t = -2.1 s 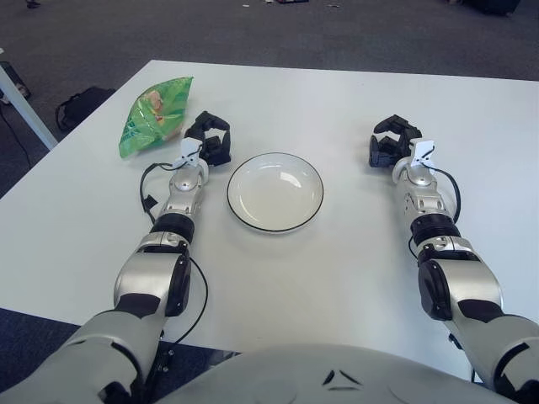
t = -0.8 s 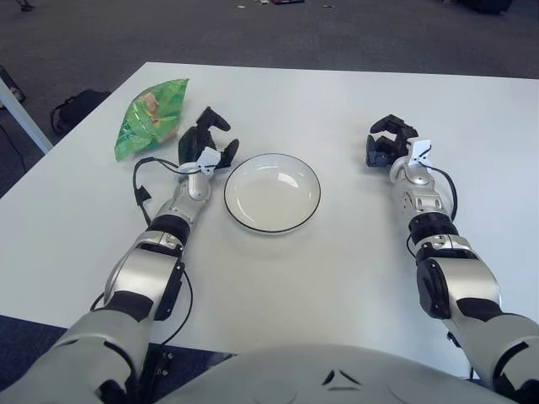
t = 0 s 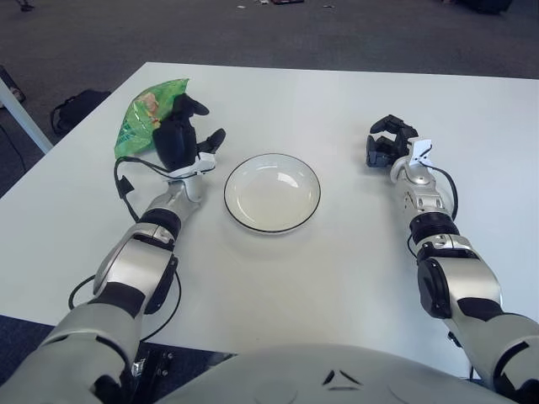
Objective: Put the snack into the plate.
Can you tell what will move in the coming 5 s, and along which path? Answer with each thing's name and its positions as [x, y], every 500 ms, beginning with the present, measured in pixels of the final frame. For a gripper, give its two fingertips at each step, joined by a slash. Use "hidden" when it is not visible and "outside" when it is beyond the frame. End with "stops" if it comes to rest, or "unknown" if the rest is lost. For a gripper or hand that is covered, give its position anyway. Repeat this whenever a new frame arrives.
green snack bag: [152, 118] [152, 118] [150, 117] [150, 115] [151, 115] [156, 115] [168, 113] [188, 118] [209, 134] [220, 152] [221, 158]
left gripper: [223, 130]/[209, 113] [216, 124]/[190, 95] [192, 130]/[155, 83] [180, 137]/[142, 90] [177, 142]/[147, 107] [180, 143]/[160, 113] [186, 146]/[175, 117] [189, 159]/[192, 126] [184, 184]/[203, 144] [176, 210]/[207, 164] [175, 221]/[208, 170]

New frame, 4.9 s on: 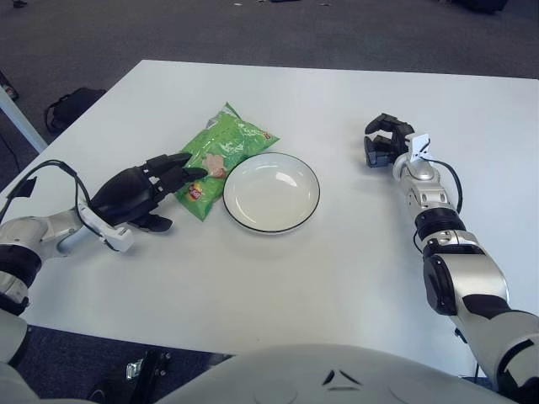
green snack bag: [221, 159] [221, 156] [220, 153] [221, 153] [219, 153] [221, 152] [218, 150] [216, 144] [216, 142] [217, 141] [215, 137]
left gripper: [172, 223]/[207, 173] [188, 213]/[210, 161] [200, 198]/[209, 143] [221, 178]/[213, 127] [221, 168]/[209, 118] [227, 147]/[208, 110] [220, 152]/[190, 111] [213, 158]/[180, 113] [214, 162]/[180, 115] [219, 173]/[194, 128] [213, 168]/[201, 126]

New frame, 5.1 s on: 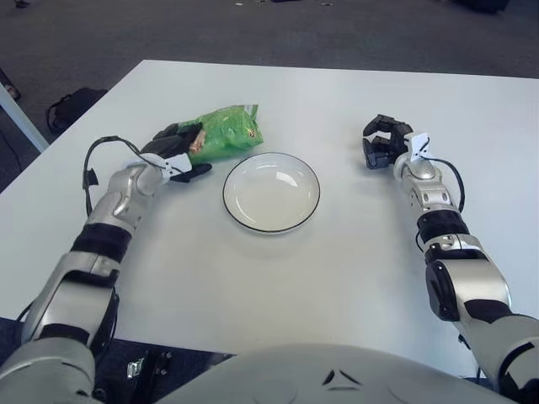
green snack bag: [214, 136] [205, 127] [197, 125] [198, 126] [204, 128] [213, 129] [227, 127] [238, 123] [238, 116] [243, 122] [255, 145]
left gripper: [211, 166]/[202, 125] [205, 158]/[191, 119] [196, 151]/[179, 116] [193, 147]/[179, 114] [196, 147]/[185, 113] [202, 146]/[196, 112] [209, 140]/[208, 105] [213, 132]/[217, 97] [210, 123]/[215, 87] [214, 129]/[220, 91] [222, 148]/[231, 110]

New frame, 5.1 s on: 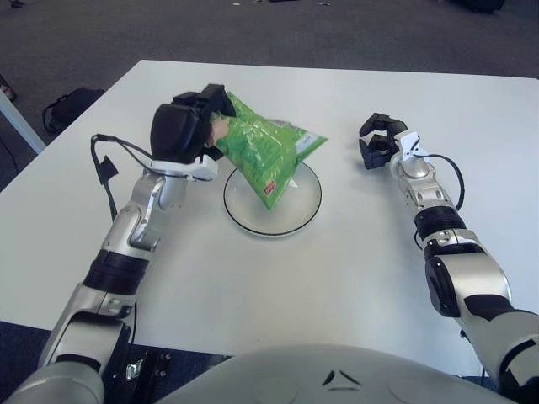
green snack bag: [258, 150] [265, 172] [265, 180] [267, 178] [269, 179] [278, 189] stops
left gripper: [223, 151]/[233, 114] [230, 171]/[247, 138] [228, 182]/[248, 152] [231, 183]/[250, 152] [233, 191]/[254, 152] [232, 213]/[268, 160] [230, 221]/[275, 159] [227, 214]/[268, 141] [224, 189]/[244, 101] [207, 152]/[205, 75] [207, 153]/[202, 93]
right gripper: [360, 139]/[360, 136] [360, 139]/[360, 136] [359, 139]/[359, 136] [357, 141]/[357, 136] [356, 141]/[356, 137] [354, 141]/[355, 136] stops

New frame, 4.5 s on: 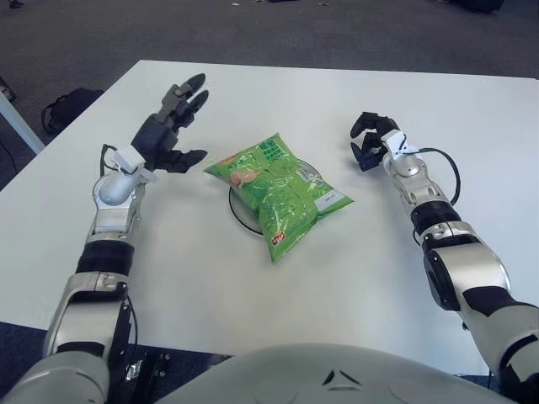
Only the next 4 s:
left gripper: [207, 152]/[205, 75] [207, 153]/[202, 93] [208, 155]/[200, 110] [208, 156]/[198, 128] [209, 152]/[205, 133] [210, 149]/[213, 138] stops
right gripper: [351, 142]/[351, 137] [351, 142]/[352, 137] [351, 142]/[353, 138] [350, 141]/[354, 138] [356, 140]/[359, 138] [361, 139]/[365, 138] [368, 139]/[371, 137] [376, 140]/[378, 136] [376, 140]/[378, 136]

